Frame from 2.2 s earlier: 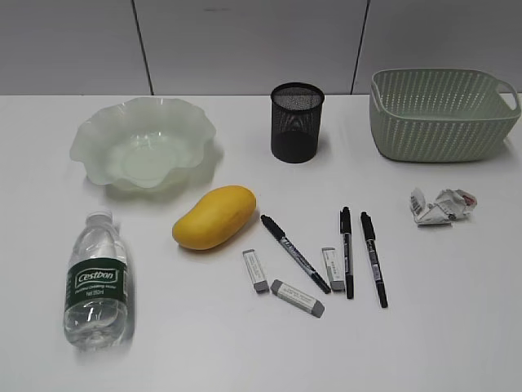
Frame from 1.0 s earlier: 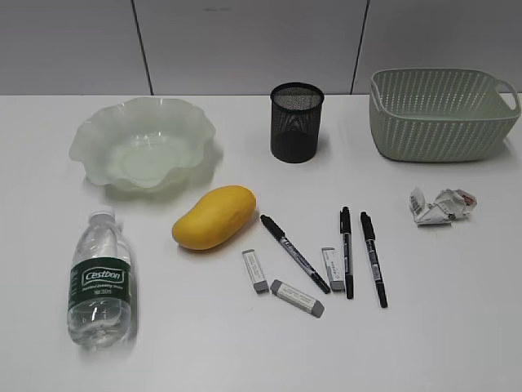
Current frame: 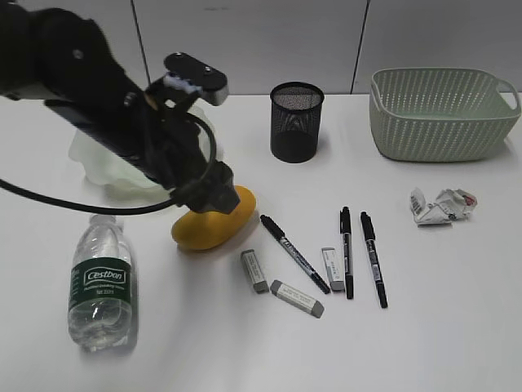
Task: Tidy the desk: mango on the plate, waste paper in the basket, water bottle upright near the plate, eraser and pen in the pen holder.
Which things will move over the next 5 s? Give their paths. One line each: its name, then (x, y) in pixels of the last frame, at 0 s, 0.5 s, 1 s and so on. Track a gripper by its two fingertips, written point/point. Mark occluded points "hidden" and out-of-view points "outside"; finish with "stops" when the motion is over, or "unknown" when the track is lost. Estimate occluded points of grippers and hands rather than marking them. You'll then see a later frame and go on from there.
yellow mango: (214, 217) (215, 218) (221, 182) (179, 134) (158, 129) (165, 142) (166, 145) stops
robot's left gripper: (194, 176)/(228, 203) (208, 194)/(241, 219) (207, 213)/(236, 236) (148, 77)/(185, 91) (152, 130)/(184, 144) (151, 125)/(185, 140) (138, 107)/(170, 118) outside/(22, 116) outside stops

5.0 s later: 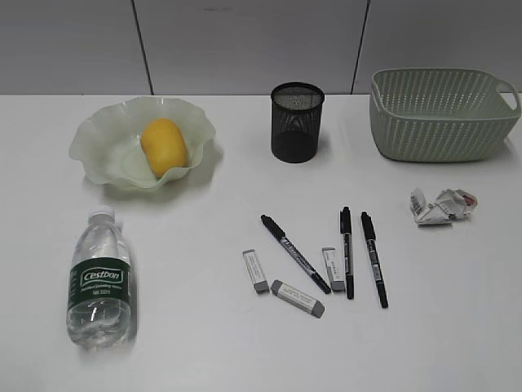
crumpled waste paper: (443, 207) (443, 207) (441, 202) (441, 148) (448, 38) (437, 72) (426, 105) (420, 124) stops
robot's left gripper: outside outside outside outside outside outside outside outside outside outside outside/(28, 214)
robot's right gripper: outside outside (464, 194)/(496, 180) (464, 171)/(465, 171) (474, 65)/(474, 65) (427, 89)/(455, 79) (478, 111)/(509, 107) outside stops

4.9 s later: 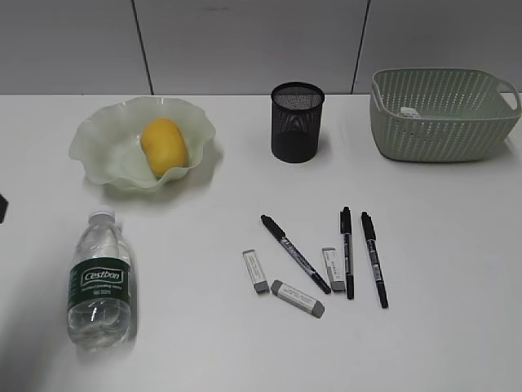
clear water bottle with green label: (99, 279) (99, 279) (99, 279) (99, 276) (91, 234) (82, 178) (94, 176) (113, 165) (127, 181) stops
robot's left gripper: outside (63, 228)/(109, 223) (72, 214)/(124, 212) (87, 234)/(124, 232) (72, 187)/(100, 187) (66, 141)/(91, 147) (67, 125)/(90, 135) (86, 113)/(108, 121) (106, 141)/(126, 149) (105, 134)/(139, 150) (33, 85)/(73, 97)

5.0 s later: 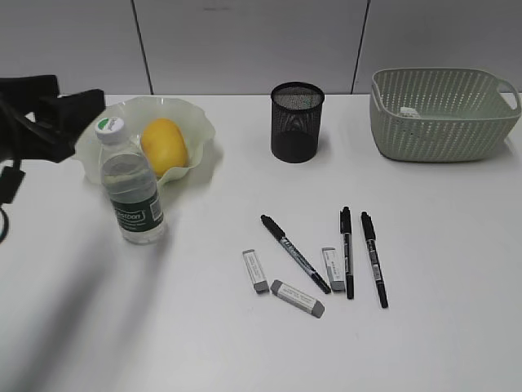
black marker pen: (374, 260) (374, 260) (374, 260) (374, 260) (374, 260) (374, 260) (384, 261) (347, 84) (308, 40) (300, 79) (293, 111)
robot's left gripper: (48, 86)/(88, 98) outside stops
robot's right gripper: outside outside outside outside (384, 221)/(411, 219) (365, 237)/(386, 235) (371, 240)/(380, 239) outside (300, 39)/(309, 37) (295, 61)/(330, 54) (484, 99)/outside

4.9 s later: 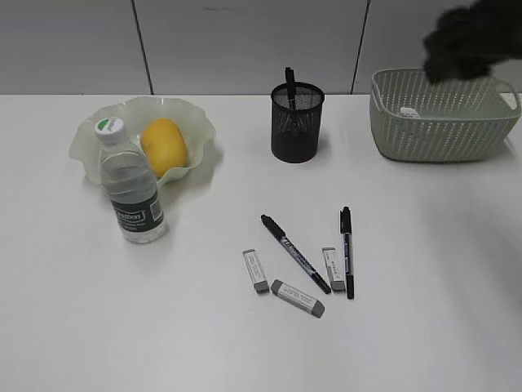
black marker pen: (295, 254) (295, 254) (295, 254) (295, 254) (294, 253) (292, 252) (290, 251) (292, 238) (313, 100) (316, 50) (302, 97)
grey eraser with white sleeve: (298, 298) (298, 298) (298, 298) (298, 298) (294, 301) (288, 305) (281, 310) (263, 323) (259, 325) stops
robot's left gripper: outside outside outside (102, 170)/(129, 177) (226, 199)/(255, 204) (263, 235)/(296, 235) (274, 234)/(297, 232) (293, 218)/(299, 218) (336, 29)/(343, 30) (304, 18)/(309, 19) (305, 50)/(312, 52)
robot's right gripper: (432, 68)/(477, 54) outside stops

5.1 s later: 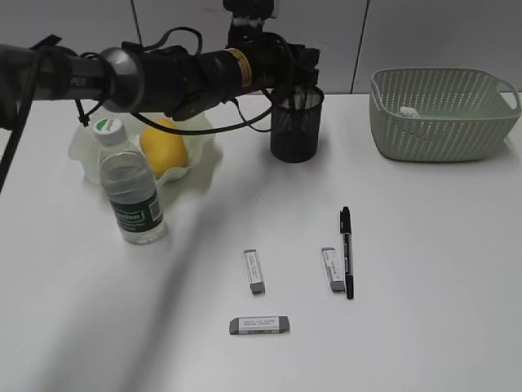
black marker pen: (347, 252) (347, 252) (347, 252) (347, 252) (347, 252) (347, 252) (347, 252) (347, 252) (344, 78) (295, 46) (292, 104)
robot's left gripper: (303, 53)/(315, 56) outside (49, 58)/(80, 66) outside stops
robot's right gripper: outside outside outside outside outside outside (337, 208)/(364, 207) (333, 231)/(355, 230) (342, 75)/(352, 73) (291, 19)/(299, 16) (280, 58)/(304, 50)

